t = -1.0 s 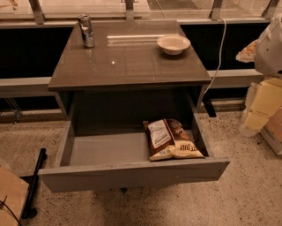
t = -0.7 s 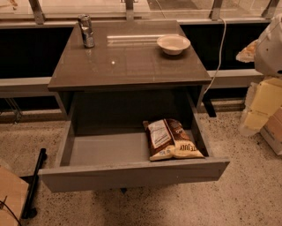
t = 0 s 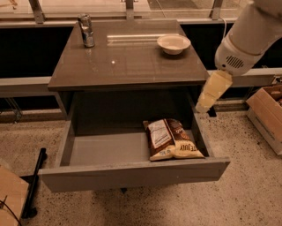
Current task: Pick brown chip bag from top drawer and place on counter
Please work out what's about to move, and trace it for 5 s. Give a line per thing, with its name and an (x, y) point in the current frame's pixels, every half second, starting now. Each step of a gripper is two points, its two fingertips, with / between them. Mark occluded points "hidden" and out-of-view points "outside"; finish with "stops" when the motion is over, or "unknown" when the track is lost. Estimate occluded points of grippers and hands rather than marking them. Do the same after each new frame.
brown chip bag: (171, 140) (171, 140) (171, 140) (171, 140) (171, 140) (171, 140) (172, 140) (175, 139) (179, 136) (190, 120) (206, 94)
robot gripper: (200, 110)/(219, 61) (189, 116)/(210, 71) (178, 122)/(200, 81) (163, 130)/(187, 96) (152, 141)/(176, 110) (150, 148)/(172, 120) (158, 148)/(173, 127) (165, 146)/(175, 131) (171, 138)/(177, 129) (185, 123)/(191, 115) (203, 98)/(207, 89)

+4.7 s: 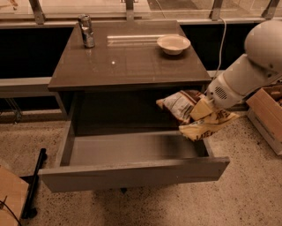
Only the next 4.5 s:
brown chip bag: (196, 114) (211, 83) (216, 61) (212, 51) (204, 56) (175, 52) (152, 45) (153, 47) (153, 54) (154, 60)
robot gripper: (192, 118)/(197, 109) (208, 88)/(213, 79) (213, 66)/(217, 58) (209, 56)/(213, 48) (200, 61)/(204, 53) (172, 57)/(176, 49) (149, 50)/(154, 43) (150, 51)/(155, 44) (145, 52)/(154, 44) (141, 53)/(154, 43)

